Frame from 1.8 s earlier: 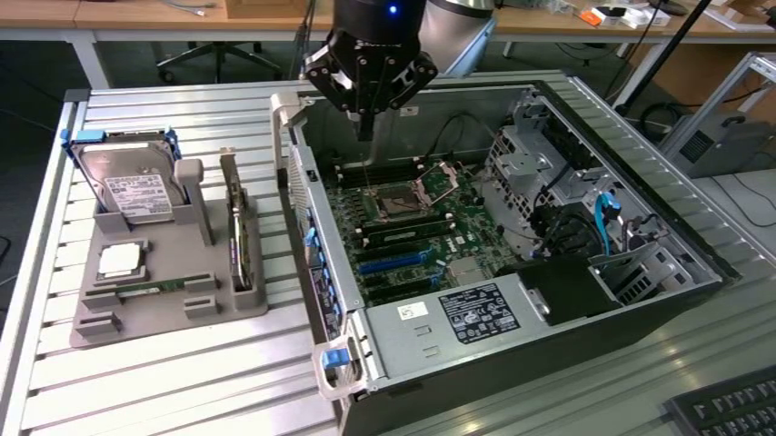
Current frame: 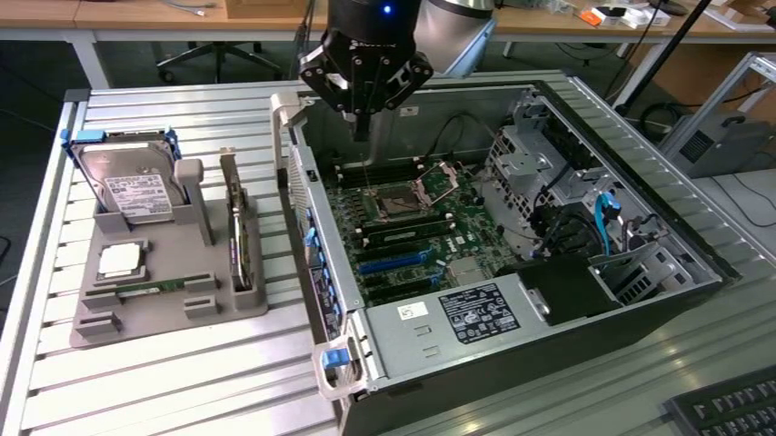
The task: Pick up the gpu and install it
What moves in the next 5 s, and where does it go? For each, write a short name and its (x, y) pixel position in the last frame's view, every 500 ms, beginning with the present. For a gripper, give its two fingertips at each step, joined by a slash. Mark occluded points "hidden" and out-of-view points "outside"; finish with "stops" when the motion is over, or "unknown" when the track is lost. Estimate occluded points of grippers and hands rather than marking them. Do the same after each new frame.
gripper: (359, 133)/(359, 133) (358, 133)/(358, 133) (356, 133)/(356, 133) (355, 133)/(355, 133) (353, 133)/(353, 133) (352, 133)/(352, 133) (351, 133)/(350, 133) (349, 133)/(349, 134) (346, 134)/(346, 134) stops

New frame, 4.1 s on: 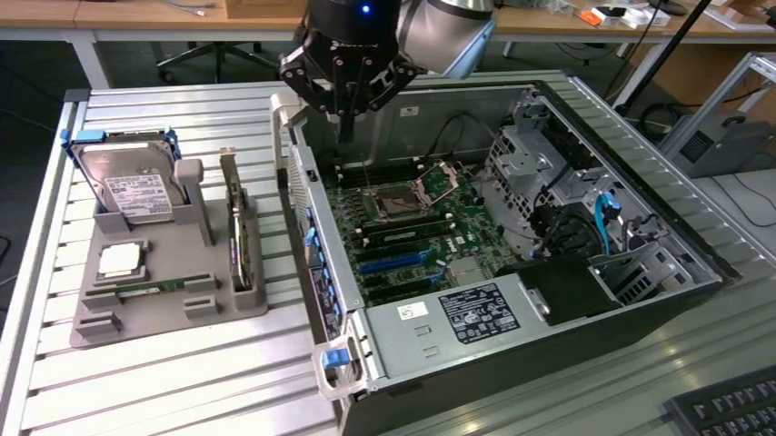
gripper: (344, 134)/(344, 134) (342, 134)/(341, 134) (340, 134)/(340, 134) (338, 135)/(338, 135) (336, 135)/(336, 135) (334, 135)/(334, 135) (332, 135)/(331, 135) (330, 135)/(329, 135) stops

